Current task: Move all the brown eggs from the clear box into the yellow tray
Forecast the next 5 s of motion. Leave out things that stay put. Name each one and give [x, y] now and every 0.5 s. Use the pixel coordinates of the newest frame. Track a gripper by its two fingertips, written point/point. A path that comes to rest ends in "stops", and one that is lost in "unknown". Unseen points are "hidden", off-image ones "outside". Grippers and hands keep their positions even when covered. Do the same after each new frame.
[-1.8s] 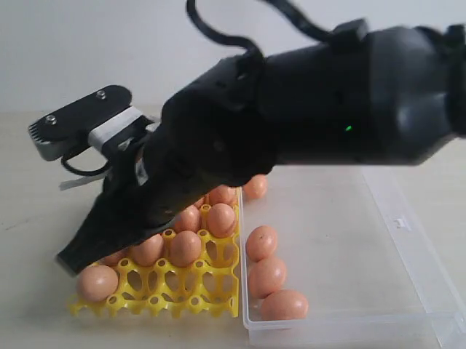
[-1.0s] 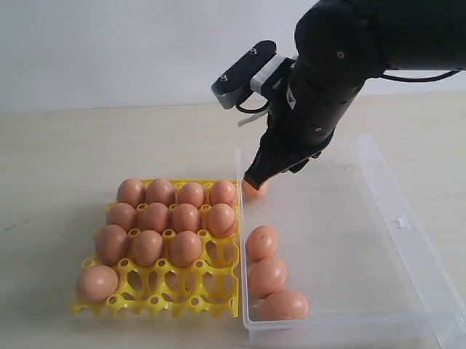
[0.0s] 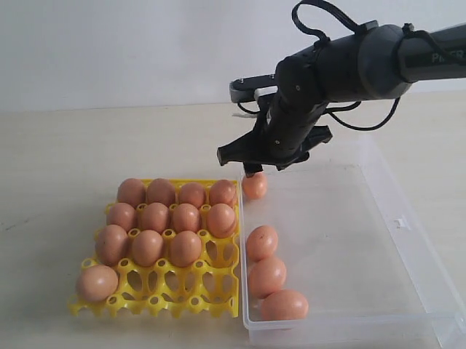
brown egg: [255, 185] [255, 185] [257, 185] [259, 184] [259, 182] [241, 150] hidden hidden hidden hidden hidden
robot's right gripper: [247, 172]/[278, 165] [245, 164]/[276, 161] [242, 175]/[272, 172] [241, 181]/[270, 179] [241, 180]/[268, 179] [231, 137]/[262, 135] [97, 184]/[140, 167] [96, 252]/[136, 233] [92, 247]/[131, 233] [97, 254]/[135, 240] [100, 262]/[137, 249]

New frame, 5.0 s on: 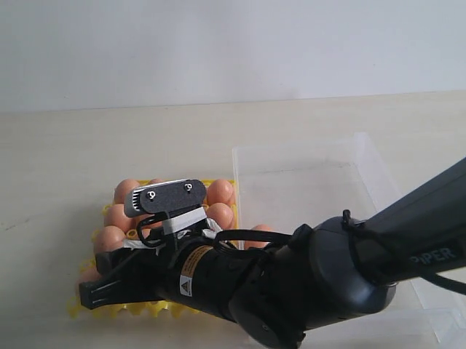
robot's right gripper: [100, 262]/[137, 249] [100, 261]/[137, 249] [101, 263]/[138, 251] [101, 268]/[144, 254] [95, 255]/[140, 241] [86, 200]/[119, 193] [213, 198]/[214, 198] [282, 225]/[296, 205] [273, 228]/[296, 210] [262, 229]/[290, 224] [244, 232]/[280, 230]

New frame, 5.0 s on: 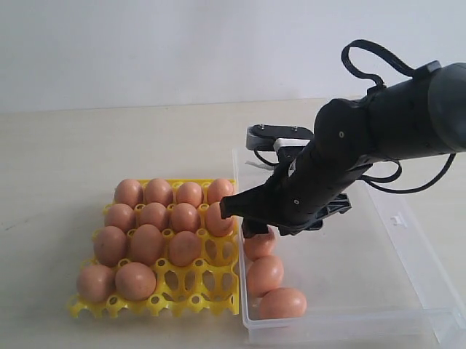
brown egg: [259, 242] [263, 240] [267, 238] [268, 238] [272, 242] [269, 237] [240, 206] hidden hidden hidden hidden
robot's right gripper: [244, 232]/[280, 230] [242, 238]/[278, 238] [248, 226]/[283, 227] [248, 224]/[282, 224] [250, 227]/[282, 227] [253, 238]/[283, 236] [242, 190]/[273, 185] [126, 227]/[166, 213] [121, 261]/[159, 246] [133, 259]/[169, 245] [141, 264]/[176, 251]

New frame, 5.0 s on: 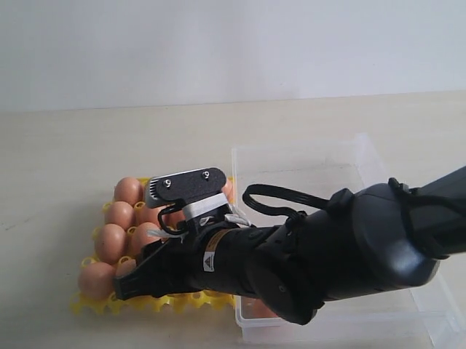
brown egg: [135, 278] [140, 271] [141, 270] [139, 268] [138, 267] [137, 264] stops
yellow egg tray: [165, 244] [168, 237] [168, 235] [166, 234] [165, 233] [163, 230] stops
robot's right gripper: [141, 264]/[176, 251] [148, 260]/[183, 248] [151, 250]/[185, 239] [159, 250]/[193, 240] [154, 243]/[188, 234] [148, 236]/[182, 226] [148, 237]/[182, 227] [147, 236]/[181, 226] [146, 235]/[180, 224] [146, 236]/[180, 223] [142, 237]/[183, 221]

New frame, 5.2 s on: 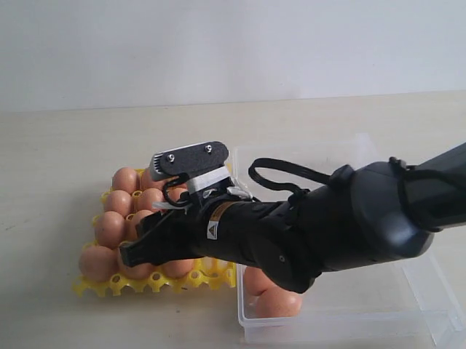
brown egg: [261, 274] [261, 274] [261, 274] [261, 274] [261, 274] [262, 275] [262, 275] [262, 276] [268, 274] [269, 275] [252, 248]
robot's right gripper: [140, 231]/[181, 215] [172, 199]/[172, 199] [275, 218]/[295, 212] [241, 221]/[282, 225] [256, 244]/[293, 252] [254, 254]/[290, 264] [250, 250]/[286, 263] [243, 269]/[279, 280] [246, 263]/[281, 269] [248, 266]/[282, 272] [249, 253]/[281, 255]

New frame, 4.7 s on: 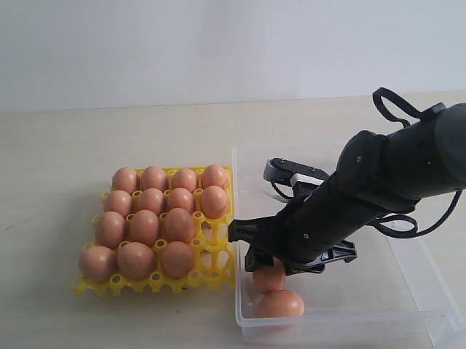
brown egg: [269, 275] [240, 230] [212, 185] hidden hidden hidden hidden hidden hidden hidden hidden
brown egg: [280, 310] [271, 290] [261, 270] [258, 270] stops
robot's right gripper: [249, 265]/[281, 271] [246, 217]/[278, 220] [187, 170]/[223, 165] [175, 183]/[210, 175] [176, 178]/[210, 174] [179, 188]/[212, 184] [183, 194]/[216, 191] [189, 201]/[222, 200] [190, 204]/[222, 202] [190, 203]/[223, 201] [191, 198]/[223, 196]

